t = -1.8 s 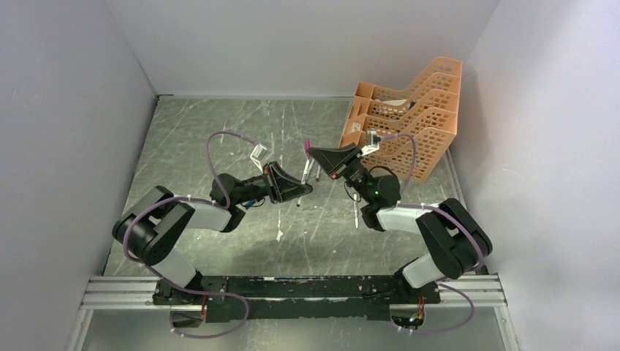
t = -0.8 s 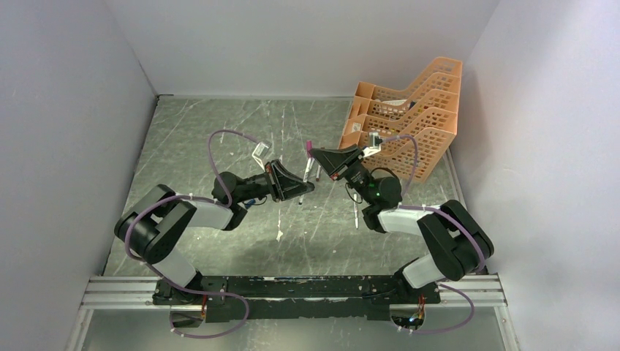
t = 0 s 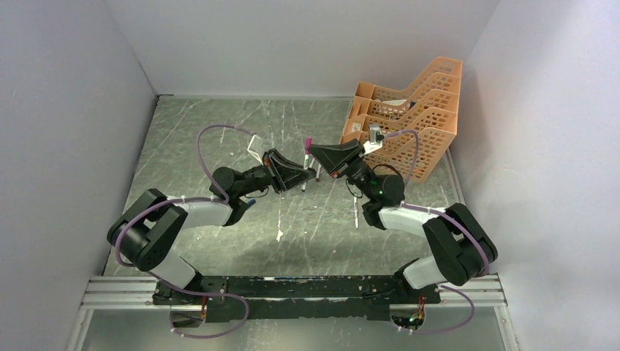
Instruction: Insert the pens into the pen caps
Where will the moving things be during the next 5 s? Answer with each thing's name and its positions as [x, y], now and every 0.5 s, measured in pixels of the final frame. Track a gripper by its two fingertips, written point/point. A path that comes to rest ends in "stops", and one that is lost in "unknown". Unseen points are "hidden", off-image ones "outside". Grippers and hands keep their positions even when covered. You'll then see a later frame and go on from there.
white pen with magenta tip: [305, 169] [307, 168] [309, 167] [311, 167] [309, 166] [298, 157] [283, 154] [262, 151] [252, 149] stops
magenta pen cap: [308, 145] [310, 145] [313, 146] [318, 151] [311, 227] [293, 214] [286, 208] [286, 208] [286, 208] [283, 205] hidden
robot's left gripper: [315, 172]/[315, 172] [316, 172]/[316, 172] [317, 168]/[317, 168] [317, 172]/[317, 172] [317, 177]/[317, 177] [307, 162]/[308, 163] [289, 158]/[289, 158] [265, 151]/[266, 151] [258, 150]/[258, 150] stops
robot's right gripper: [309, 146]/[309, 146] [309, 147]/[309, 147] [312, 155]/[311, 149] [316, 165]/[316, 150] [316, 159]/[320, 144] [318, 165]/[326, 158] [312, 211]/[319, 208] [284, 203]/[291, 199] [287, 206]/[288, 206] [286, 201]/[287, 200] [275, 197]/[286, 192]

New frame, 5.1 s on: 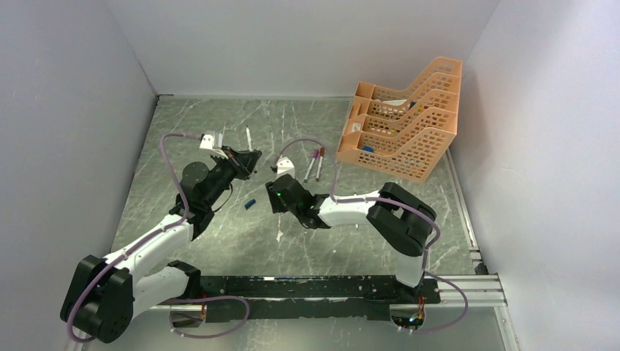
white pen with magenta tip: [251, 148] [250, 149] [250, 150] [288, 172] [309, 182] [313, 182] stops
magenta pen cap: hidden hidden hidden [317, 156] [327, 142] [322, 146] stops
robot's left gripper: [257, 151]/[257, 151] [257, 151]/[257, 151] [257, 153]/[257, 153] [297, 175]/[297, 175] [319, 188]/[319, 188] [322, 188]/[322, 188] stops
robot's right gripper: [270, 198]/[282, 193] [278, 201]/[288, 199] [281, 202]/[284, 201] [318, 160]/[320, 160] [328, 138]/[329, 137] [323, 142]/[324, 141] [319, 144]/[319, 143] [319, 144]/[320, 143] [320, 143]/[321, 142] [317, 147]/[317, 145] [320, 142]/[320, 141]

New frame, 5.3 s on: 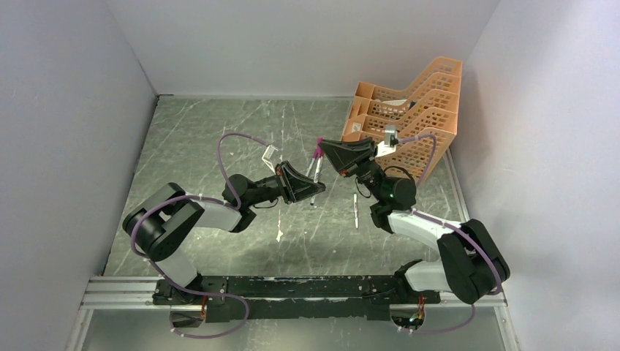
white pen with magenta tip: [316, 180] [315, 180] [314, 181] [312, 183] [312, 183] [312, 183] [313, 180] [312, 174] [312, 172] stops
robot's left gripper: [325, 187]/[325, 187] [324, 186]/[324, 186] [323, 187]/[323, 187] [321, 190]/[321, 190] [321, 190]/[321, 190] [321, 190]/[321, 190] [321, 184]/[321, 184] [319, 182]/[319, 183] [319, 177]/[319, 177] [315, 173]/[316, 173] [315, 173]/[315, 173]
robot's right gripper: [321, 141]/[322, 140] [319, 143]/[320, 141] [319, 144]/[320, 142] [318, 143]/[319, 142] [318, 145]/[319, 143] [318, 147]/[319, 145] [317, 152]/[318, 151] [319, 157]/[319, 155] [322, 163]/[324, 153] [314, 150]/[321, 141] [310, 150]/[313, 148]

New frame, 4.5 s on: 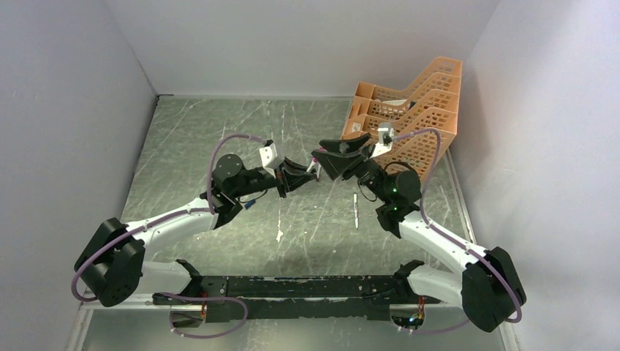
white pen with magenta tip: [310, 170] [310, 169] [311, 168] [310, 171] [308, 168] [305, 156] hidden [304, 168] stops
magenta pen cap: [317, 155] [318, 153] [319, 153] [316, 156] [313, 154] [310, 142] hidden [311, 154] [311, 154] [311, 154] hidden
white pen with blue tip: [356, 210] [356, 210] [356, 210] [356, 210] [356, 210] [356, 210] [356, 210] [356, 210] [356, 210] [356, 210] [349, 197]
robot's left gripper: [315, 173]/[316, 173] [315, 173]/[315, 173] [317, 171]/[317, 172] [316, 184]/[316, 184] [318, 181]/[318, 181] [305, 163]/[307, 164] [303, 157]/[305, 158] [302, 168]/[307, 169] [301, 171]/[308, 173] [306, 163]/[313, 165] [312, 163]/[321, 166]
robot's right gripper: [313, 150]/[320, 141] [310, 150]/[312, 148] [311, 148]/[313, 147] [311, 164]/[313, 163] [322, 164]/[332, 160] [351, 169]/[367, 169] [351, 193]/[366, 196] [352, 195]/[369, 197] [360, 200]/[376, 203] [351, 212]/[363, 213] [352, 208]/[354, 208]

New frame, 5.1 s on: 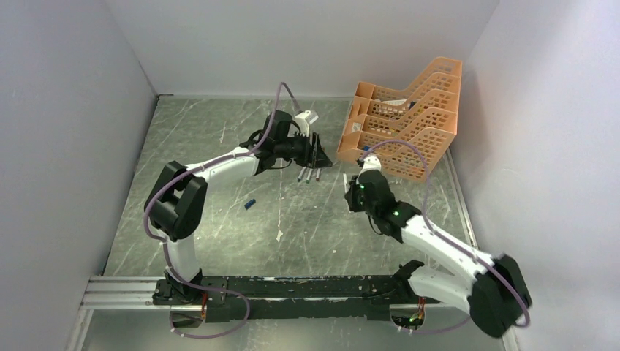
white pen with blue tip: [347, 192] [332, 188] [331, 180] [331, 173] [331, 162] [329, 157] [323, 163] [327, 158] [344, 145] [336, 153] [332, 155]
robot's left gripper: [323, 161]/[331, 164] [339, 170]/[340, 171] [339, 173]/[339, 174] [339, 170]/[339, 170] [335, 155]/[335, 156] [332, 154]/[332, 155] [336, 160]/[336, 162] [336, 158]/[336, 159] [338, 146]/[335, 153] [339, 165]/[335, 168] [339, 169]/[338, 170]
robot's right gripper: [347, 195]/[349, 195] [332, 190]/[334, 189] [335, 188]/[336, 187] [339, 182]/[352, 178] [357, 179]/[365, 186] [347, 171]/[345, 180] [343, 152]/[337, 158] [344, 150]/[343, 151] [344, 137]/[345, 137] [330, 146]/[332, 146] [327, 148]/[328, 148]

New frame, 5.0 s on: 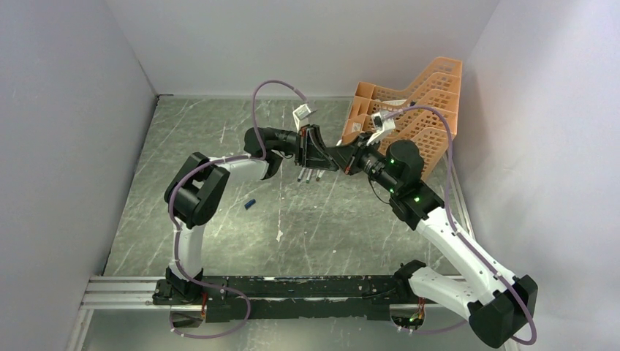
white pen with blue tip: [332, 155] [308, 137] [273, 120] [247, 126] [242, 128] [238, 130] [235, 131] [235, 131] [236, 132] [263, 144] [294, 159]
blue pen cap: [250, 204] [250, 204] [250, 204] [250, 204] hidden hidden hidden hidden hidden [300, 179] [315, 148]
robot's left gripper: [339, 169]/[338, 170] [316, 141]/[316, 141] [276, 123]/[277, 123] [244, 124]/[246, 124] [236, 132]/[237, 131] [238, 133]/[240, 133] [240, 133]/[242, 133] [240, 133]/[242, 133] [240, 133]/[242, 133] [268, 144]/[269, 144] [301, 156]/[301, 157]
robot's right gripper: [327, 148]/[329, 148] [354, 147]/[365, 146] [298, 200]/[304, 198] [245, 203]/[259, 193] [236, 206]/[245, 199] [247, 213]/[260, 203] [244, 209]/[258, 197] [244, 212]/[254, 202] [250, 206]/[251, 205] [284, 195]/[285, 194] [319, 144]/[320, 143]

